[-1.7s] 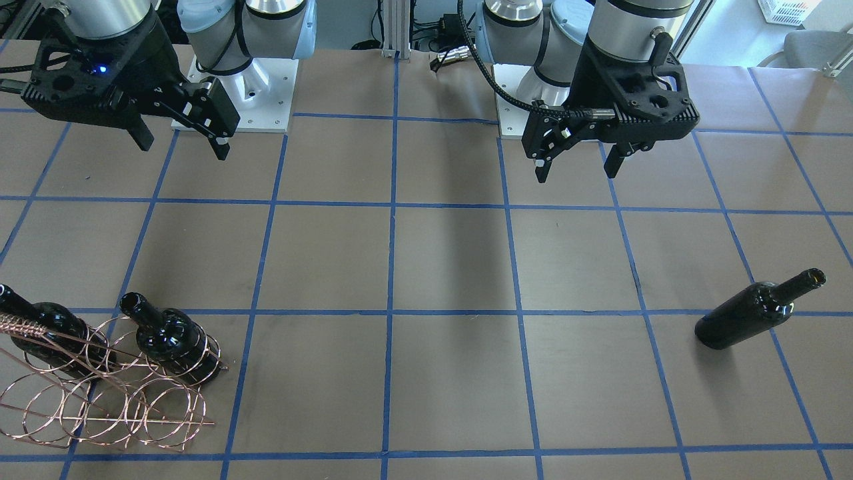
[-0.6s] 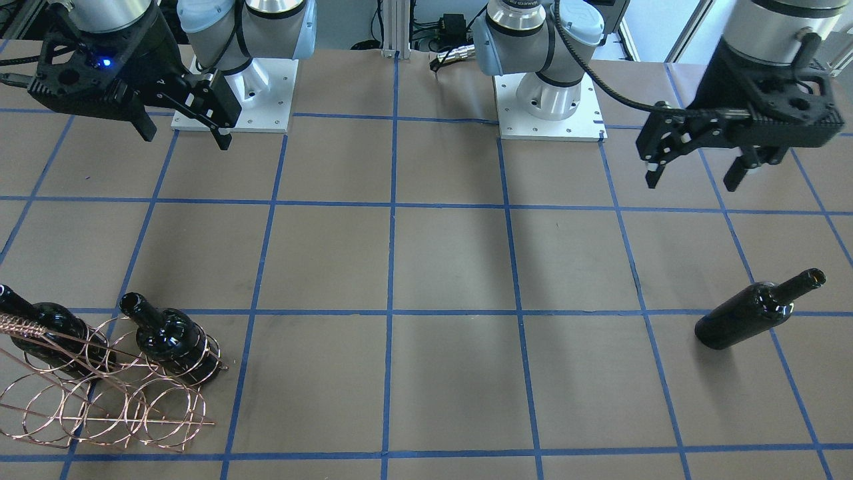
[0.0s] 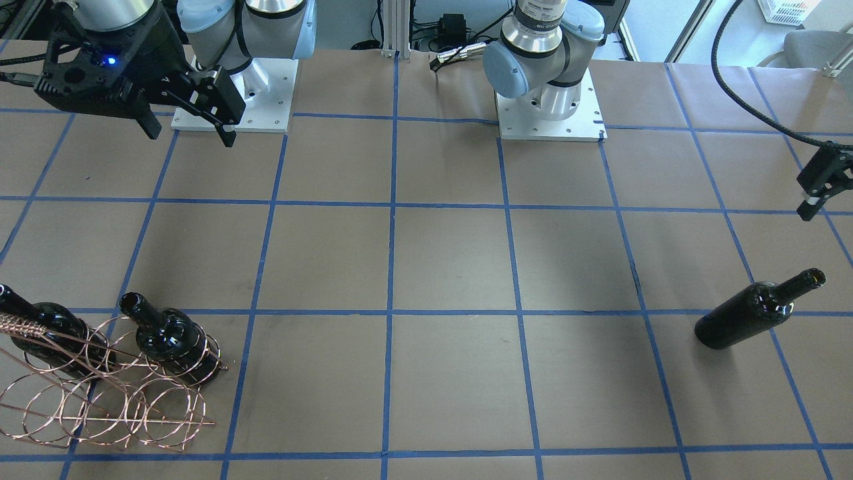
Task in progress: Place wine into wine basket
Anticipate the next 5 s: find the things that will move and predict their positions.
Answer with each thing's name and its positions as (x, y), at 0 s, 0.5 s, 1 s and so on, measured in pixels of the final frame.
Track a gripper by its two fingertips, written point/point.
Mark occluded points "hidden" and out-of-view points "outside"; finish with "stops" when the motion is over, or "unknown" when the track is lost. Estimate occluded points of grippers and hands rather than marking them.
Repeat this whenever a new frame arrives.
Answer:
dark wine bottle: (756, 311) (756, 311) (756, 311) (756, 311) (756, 311) (756, 311) (756, 311) (756, 309) (758, 305) (759, 301) (681, 270)
robot's left gripper: outside/(803, 217) outside/(823, 247) outside/(803, 267) (845, 287)/(793, 279) (834, 288)/(785, 283) (826, 290)/(784, 285) (816, 290)/(780, 286) (812, 290)/(783, 287) (804, 290)/(785, 288) (813, 282)/(793, 280) (750, 243)/(729, 243)

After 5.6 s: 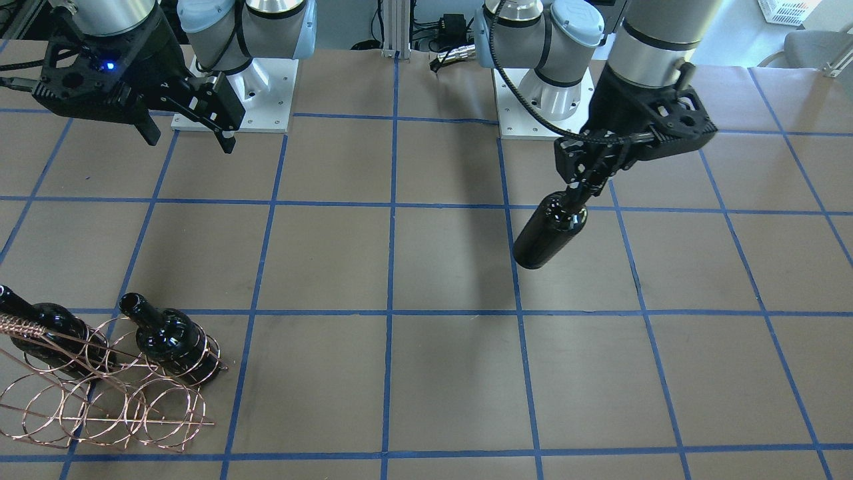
dark wine bottle: (554, 223) (501, 203) (475, 193) (469, 192) (467, 194) stops
robot's left gripper: (594, 194)/(575, 198) (513, 169)/(497, 177) (495, 160)/(481, 170) (485, 158)/(473, 169) (485, 161)/(473, 172) (483, 167)/(472, 178) (480, 166)/(469, 178) (481, 163)/(468, 177) (484, 160)/(466, 178) (535, 145)/(499, 167) (664, 145)/(610, 153)
robot's right gripper: (226, 149)/(156, 140) (226, 150)/(157, 141) (226, 150)/(156, 142) (225, 151)/(155, 142) (222, 150)/(152, 141) (224, 153)/(155, 143) (221, 160)/(150, 151) (226, 152)/(155, 144) (224, 153)/(155, 144) (223, 155)/(153, 146) (212, 160)/(141, 148)

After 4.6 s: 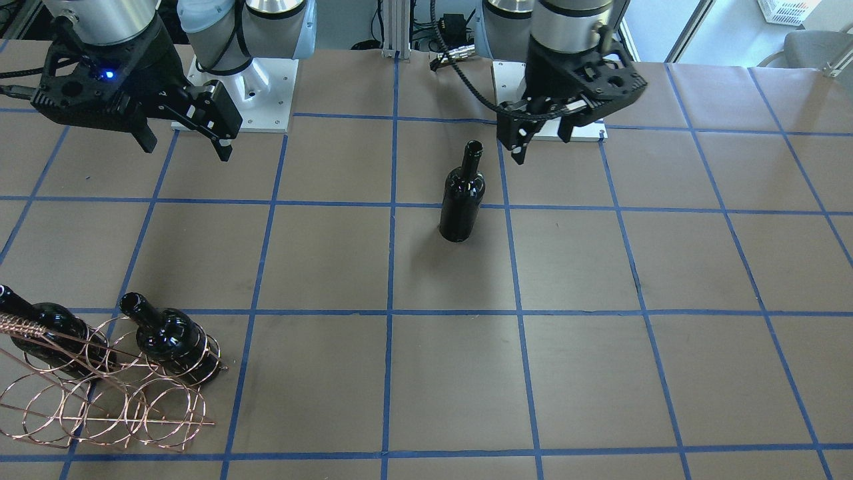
robot's left gripper: (560, 142)/(519, 162) (693, 149)/(639, 152) (787, 151)/(735, 149) (785, 150)/(733, 147) (781, 149)/(728, 147) (780, 148)/(726, 145) (780, 147)/(725, 144) (777, 145)/(721, 142) stops
robot's right gripper: (222, 157)/(152, 147) (211, 163)/(140, 151) (237, 159)/(166, 149) (355, 140)/(288, 133) (456, 128)/(394, 123) (498, 139)/(440, 135) (504, 150)/(450, 145) (499, 164)/(449, 158) (491, 170)/(448, 164) stops

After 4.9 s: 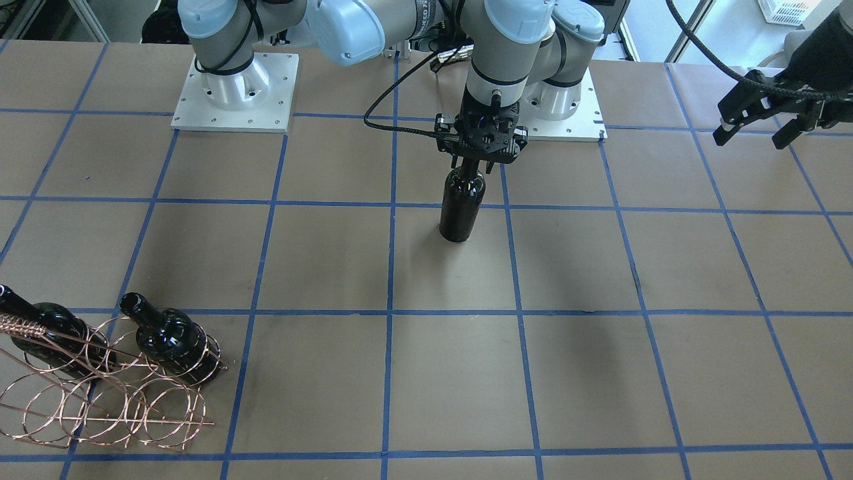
dark wine bottle: (462, 197) (464, 197) (466, 196) (461, 202) (446, 215) (372, 213) (295, 211) (196, 207) (104, 214) (66, 242) (63, 280)
robot's left gripper: (773, 144)/(718, 141) (772, 144)/(718, 141) (771, 144)/(716, 141) (770, 143)/(715, 140) (759, 140)/(703, 139) (679, 136)/(617, 139) (639, 146)/(572, 152) (636, 159)/(566, 165) (628, 162)/(559, 167) (623, 161)/(554, 165) (621, 161)/(553, 165)
robot's right gripper: (486, 171)/(452, 165) (484, 171)/(454, 166) (482, 170)/(461, 166) (479, 172)/(462, 170) (460, 188)/(441, 186) (400, 186)/(379, 184) (294, 172)/(270, 173) (190, 161)/(163, 163) (75, 158)/(44, 161) (26, 191)/outside (24, 235)/outside

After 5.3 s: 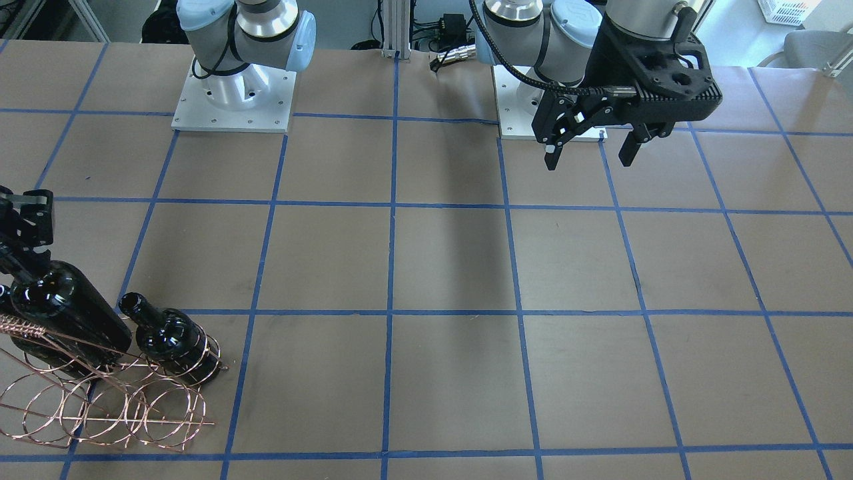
dark wine bottle: (61, 305) (67, 320) (69, 323) (73, 324) (80, 325) (86, 325) (93, 327) (98, 331) (103, 334) stops
robot's right gripper: (34, 258)/(1, 263) (39, 276)/(8, 282) (41, 284)/(9, 290) (45, 279)/(14, 285) (53, 280)/(23, 285) (58, 278)/(28, 284) (65, 288)/(36, 295) (69, 303)/(40, 310) (76, 309)/(49, 316) (85, 310)/(58, 317) (94, 313)/(69, 320)

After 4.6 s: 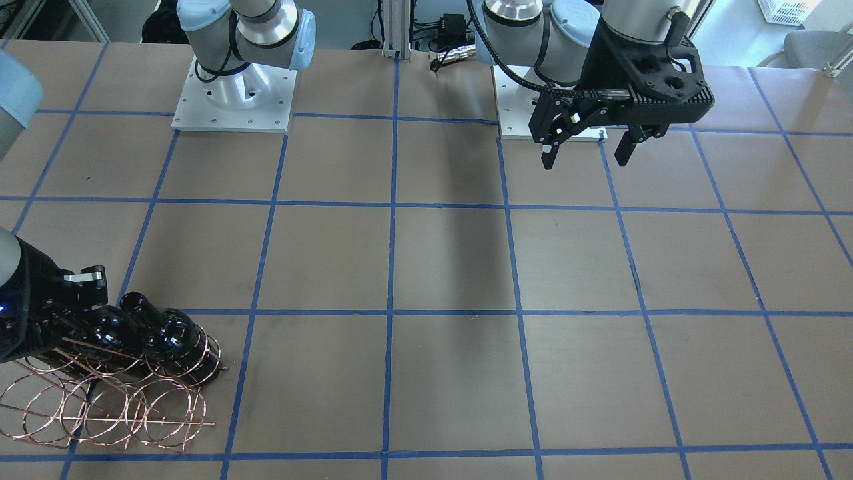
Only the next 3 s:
robot's right gripper: (87, 311)/(61, 317) (94, 313)/(68, 319) (98, 295)/(29, 310) (89, 228)/(1, 238) (164, 173)/(82, 173) (218, 176)/(140, 175) (220, 181)/(144, 179)

